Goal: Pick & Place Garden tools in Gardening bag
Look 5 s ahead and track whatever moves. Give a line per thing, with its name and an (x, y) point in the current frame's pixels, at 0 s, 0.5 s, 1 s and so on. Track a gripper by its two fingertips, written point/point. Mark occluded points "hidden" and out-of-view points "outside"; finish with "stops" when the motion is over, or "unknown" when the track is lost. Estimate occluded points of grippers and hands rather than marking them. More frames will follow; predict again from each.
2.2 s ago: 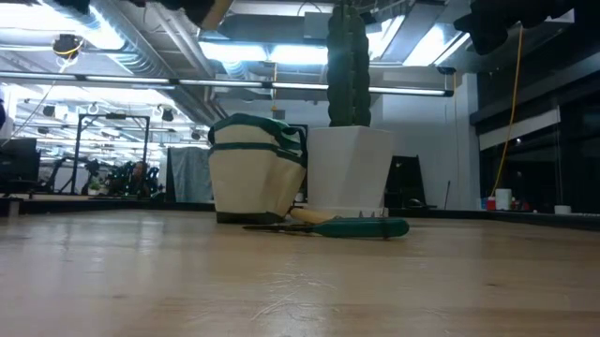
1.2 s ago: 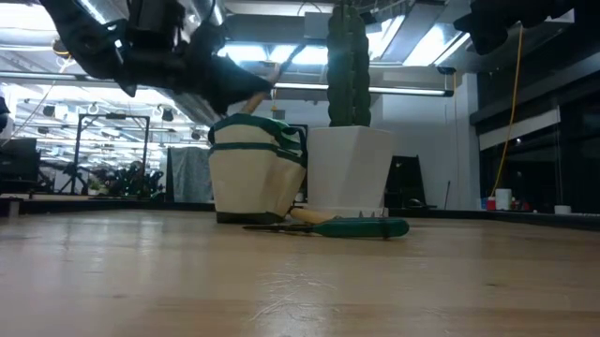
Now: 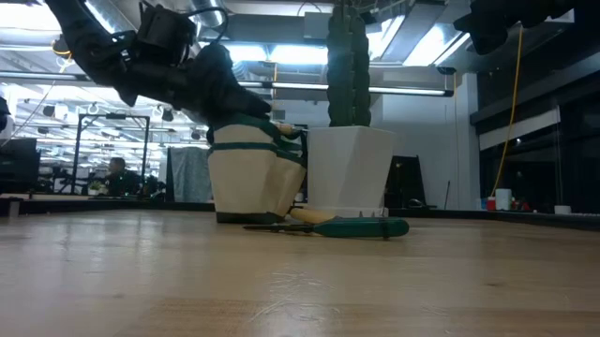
wooden-handled trowel: (280, 129) (280, 129) (279, 128) (257, 97) (204, 105) (210, 118) (217, 112) (236, 147) stops
left gripper: (272, 129)/(268, 124) (257, 137)/(253, 132) (263, 130)/(259, 126) (232, 93)/(227, 91) (186, 97)/(181, 97) (190, 108)/(186, 107) (198, 108)/(205, 104) (203, 95)/(211, 91) (210, 80)/(215, 75) (236, 73)/(239, 68) (280, 79)/(281, 73)

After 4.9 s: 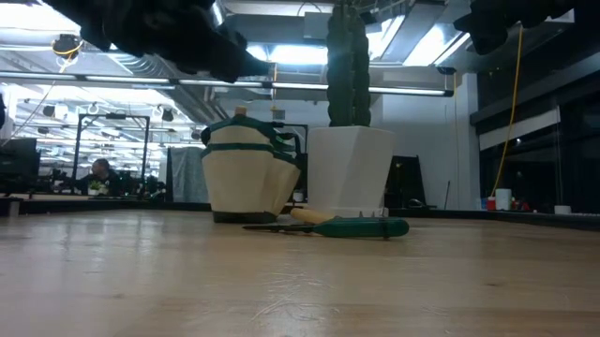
wooden-handled trowel: (237, 147) (237, 147) hidden hidden hidden (173, 150) stops
beige and green gardening bag: (250, 169) (250, 169) (250, 169) (223, 171) (207, 171) (195, 170) stops
green-handled pruning shears: (330, 227) (330, 227) (330, 227) (330, 227) (330, 227) (330, 227) (330, 227) (330, 227) (330, 226) (333, 221) (314, 215)
left gripper: (267, 73)/(268, 67) (333, 104)/(332, 97) (313, 168)/(317, 162) (241, 203)/(246, 197) (237, 164)/(241, 158) (252, 108)/(255, 101) (296, 98)/(301, 90) (357, 161)/(363, 152) (347, 238)/(353, 228) (343, 240)/(347, 228) (335, 229)/(340, 218)

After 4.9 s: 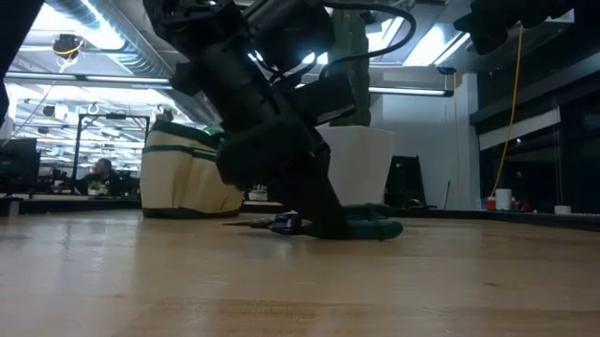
green-handled pruning shears: (320, 224) (293, 179) (257, 103) hidden hidden hidden hidden hidden (190, 6) (196, 20) (205, 42)
left gripper: (340, 239)/(345, 227) (315, 192)/(321, 182) (266, 111)/(272, 99) outside outside outside outside outside outside outside (214, 38)/(209, 30)

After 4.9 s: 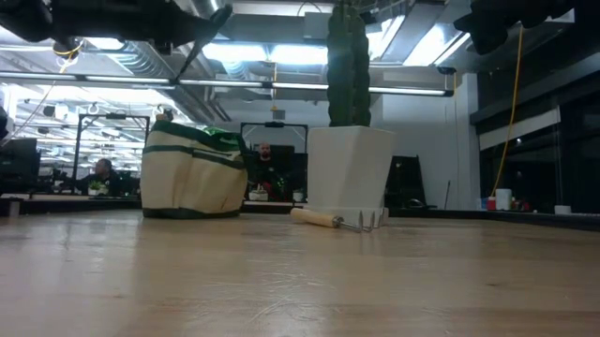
green-handled pruning shears: (204, 40) (207, 48) (210, 56) (211, 70) (212, 86) (215, 98) (214, 99) (206, 94) (200, 94) (204, 100) (206, 106)
left gripper: (213, 36)/(208, 28) (217, 44)/(212, 36) (221, 52)/(217, 43) (223, 66)/(218, 58) (223, 82)/(219, 73) (225, 95)/(222, 86) (224, 96)/(220, 88) (216, 91)/(212, 83) (209, 93)/(206, 85) (212, 100)/(209, 92) (212, 108)/(210, 100)

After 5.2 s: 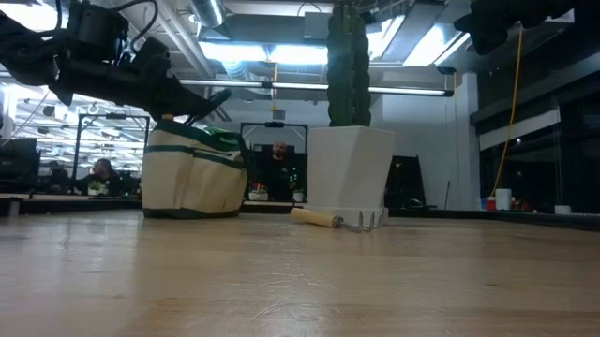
wooden-handled trowel: (175, 151) (177, 152) (178, 152) (183, 153) (184, 153) (190, 153) hidden hidden hidden hidden (207, 154)
beige and green gardening bag: (194, 170) (192, 170) (192, 170) (193, 170) (191, 170) (196, 170) (200, 170) stops
green-handled pruning shears: (206, 110) (203, 120) (206, 111) (205, 115) (203, 121) (204, 124) (209, 110) (214, 95) (223, 87) (240, 125) (258, 190)
left gripper: (212, 112)/(210, 104) (209, 123)/(208, 114) (211, 115)/(209, 107) (209, 120)/(207, 111) (209, 123)/(208, 115) (212, 120)/(215, 110) (217, 98)/(216, 89) (222, 76)/(217, 67) (232, 57)/(224, 49) (255, 59)/(244, 54) (256, 89)/(257, 84)

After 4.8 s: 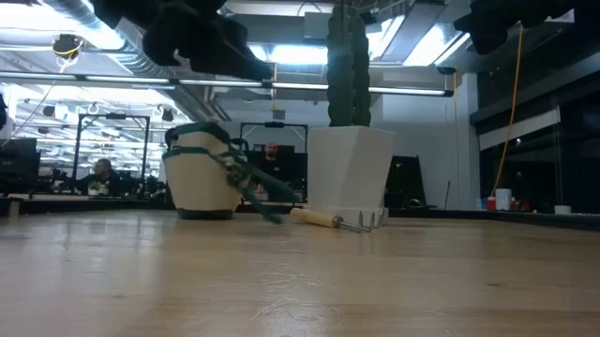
green-handled pruning shears: (253, 184) (264, 198) (264, 198) (264, 191) (256, 154) (236, 69) (205, 14) (197, 4) (195, 25) (188, 59) (196, 82)
left gripper: (272, 77)/(260, 72) (233, 109)/(252, 102) (248, 188)/(261, 167) (253, 197)/(261, 179) (249, 166)/(254, 151) (232, 76)/(237, 63) outside (206, 7)/(201, 2) (202, 24)/(197, 18) (200, 56)/(196, 48) (209, 81)/(206, 74)

